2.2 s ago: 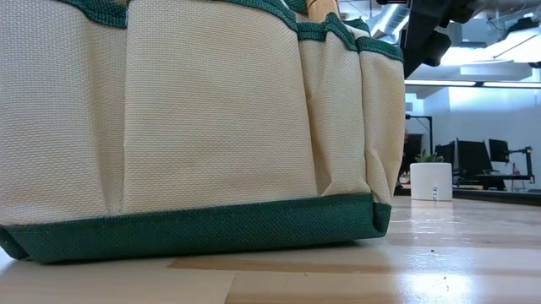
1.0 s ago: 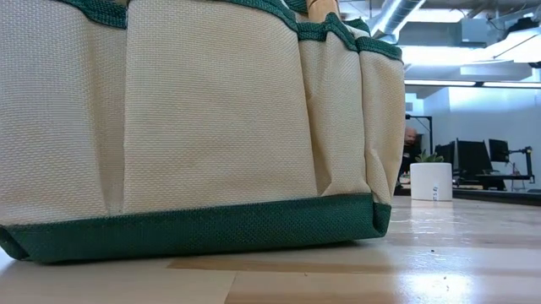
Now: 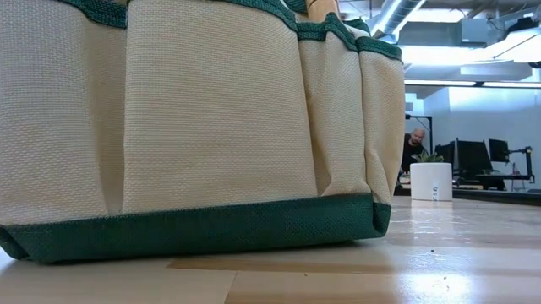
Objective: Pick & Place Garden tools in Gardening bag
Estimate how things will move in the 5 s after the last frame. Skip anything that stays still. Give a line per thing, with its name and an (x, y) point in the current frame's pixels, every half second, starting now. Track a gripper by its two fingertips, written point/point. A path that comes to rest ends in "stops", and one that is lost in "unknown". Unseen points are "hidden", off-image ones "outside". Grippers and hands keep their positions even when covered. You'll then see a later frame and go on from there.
robot's left gripper: (266, 12)/(267, 8) (282, 10)/(283, 7) (302, 6)/(302, 3) (303, 7)/(303, 4) (304, 3)/outside (304, 3)/outside (304, 1)/outside (303, 11)/(303, 7) (303, 6)/(303, 6) outside outside
robot's right gripper: outside outside outside outside outside outside outside outside outside (419, 61)/(425, 65) (477, 155)/(479, 153)

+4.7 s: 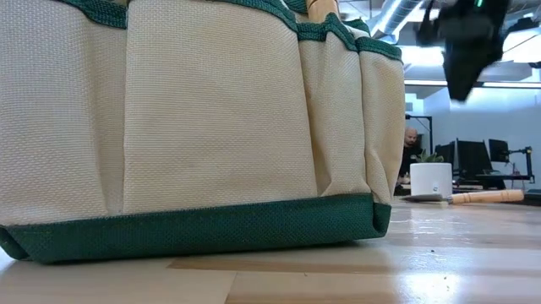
garden trowel with wooden handle: (465, 198) (467, 197) (467, 197) (434, 198) (448, 198) (462, 198) (465, 197) (468, 197) stops
robot's right gripper: (452, 100)/(458, 101) (467, 166)/(471, 165) (482, 193)/(484, 187) (420, 170)/(428, 180) (389, 150)/(391, 152) (425, 184)/(443, 180) (443, 177)/(451, 173) (493, 176)/(495, 174) (466, 189)/(467, 189) (416, 142)/(416, 143) (492, 176)/(492, 176)

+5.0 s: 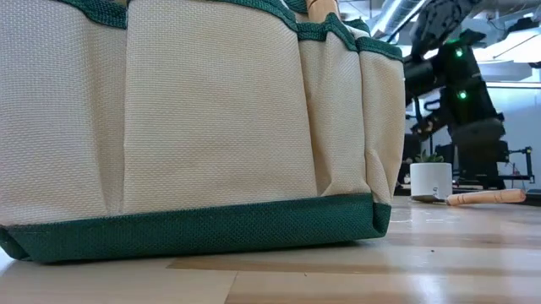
garden trowel with wooden handle: (470, 198) (452, 198) (438, 198) (438, 198) (440, 198) (438, 118) (463, 28) hidden hidden hidden hidden
robot's right gripper: (492, 176)/(492, 176) (464, 193)/(464, 193) (403, 148)/(402, 148) (414, 181)/(396, 181) (418, 209)/(411, 208) (383, 134)/(383, 136) (388, 28)/(392, 37) outside outside outside outside

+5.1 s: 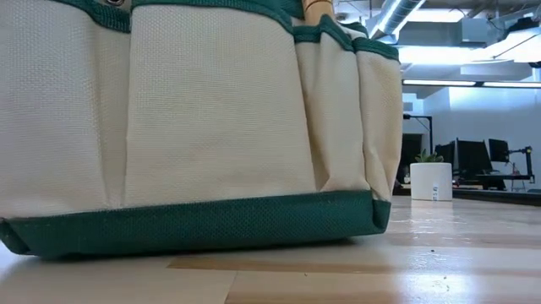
robot's left gripper: outside outside outside outside outside outside outside (137, 34)/(138, 34) (51, 72)/(51, 72) outside (23, 132)/outside

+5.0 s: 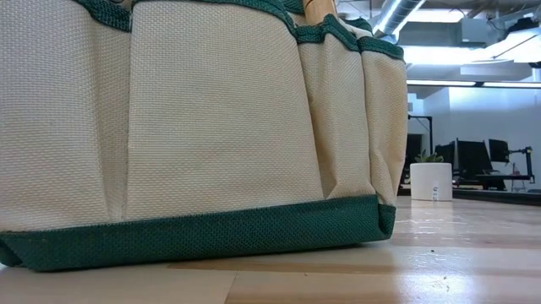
robot's left gripper: (23, 132)/outside (30, 170)/outside (38, 184)/outside (68, 158)/(25, 154) (79, 203)/(39, 209) (75, 198)/(68, 199) (143, 75)/(142, 73) outside outside outside outside

